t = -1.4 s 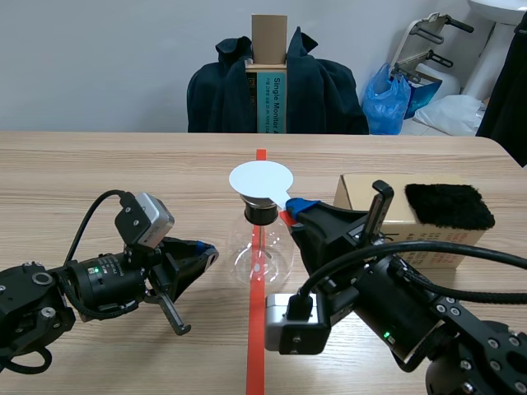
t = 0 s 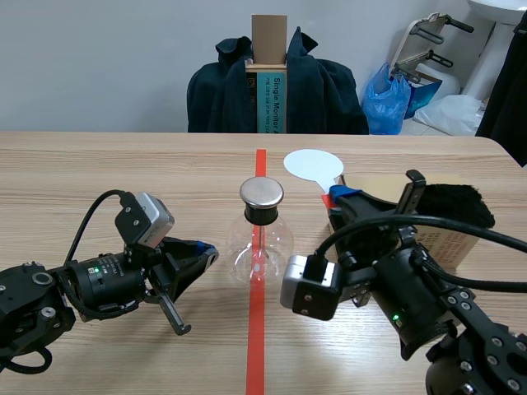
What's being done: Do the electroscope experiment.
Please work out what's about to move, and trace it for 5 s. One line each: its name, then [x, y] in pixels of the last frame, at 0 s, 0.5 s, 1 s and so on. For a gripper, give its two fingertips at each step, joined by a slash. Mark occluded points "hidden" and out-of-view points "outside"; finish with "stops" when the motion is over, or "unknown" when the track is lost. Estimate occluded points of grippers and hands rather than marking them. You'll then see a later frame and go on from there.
white round paddle with red-taped handle: [316, 175] [292, 182] [268, 188] [304, 179] [335, 172] [317, 176] [302, 178] [308, 177] [315, 175] [343, 176] [374, 199]
robot's left gripper: [213, 252]/[213, 252] [213, 252]/[213, 252] [213, 252]/[213, 252] [213, 252]/[213, 252] [213, 252]/[213, 252] [213, 252]/[213, 252] [213, 252]/[213, 252] [213, 252]/[213, 252] [180, 268]/[180, 268] [136, 247]/[179, 324] [106, 220]/[164, 301]
robot's right gripper: [333, 193]/[333, 192] [301, 204]/[301, 203] [294, 208]/[294, 207] [321, 197]/[321, 195] [357, 189]/[357, 187] [335, 193]/[335, 191] [298, 206]/[298, 205] [293, 208]/[293, 207] [314, 199]/[315, 198] [352, 191]/[353, 190] [403, 204]/[403, 203]

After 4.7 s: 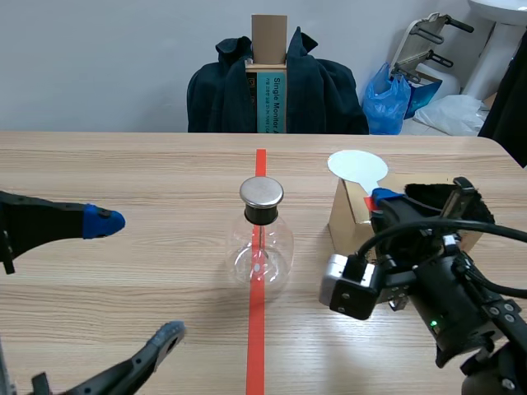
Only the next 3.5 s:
white round paddle with red-taped handle: [360, 177] [384, 213] [385, 218] stops
robot's left gripper: [120, 229]/[175, 320] [106, 222]/[164, 302] [106, 231]/[163, 314] [106, 239]/[161, 321] [106, 237]/[161, 319] [97, 212]/[154, 291] [86, 197]/[145, 274] [86, 197]/[145, 274]
robot's right gripper: [375, 196]/[375, 194] [402, 228]/[403, 227] [400, 239]/[408, 220] [393, 255]/[418, 202] [472, 239]/outside [520, 84]/outside [478, 54]/outside [404, 118]/[482, 62]

